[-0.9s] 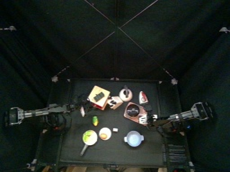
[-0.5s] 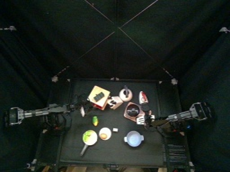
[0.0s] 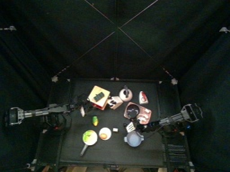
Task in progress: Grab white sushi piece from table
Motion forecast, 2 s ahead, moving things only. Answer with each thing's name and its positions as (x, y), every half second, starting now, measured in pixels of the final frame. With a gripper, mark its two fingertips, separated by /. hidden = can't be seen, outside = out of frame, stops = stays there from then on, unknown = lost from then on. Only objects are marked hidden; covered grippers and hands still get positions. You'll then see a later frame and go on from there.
right gripper: (124, 125)/(128, 119) (118, 128)/(124, 120) (114, 131)/(120, 122) (114, 133)/(119, 123) (114, 134)/(118, 125)

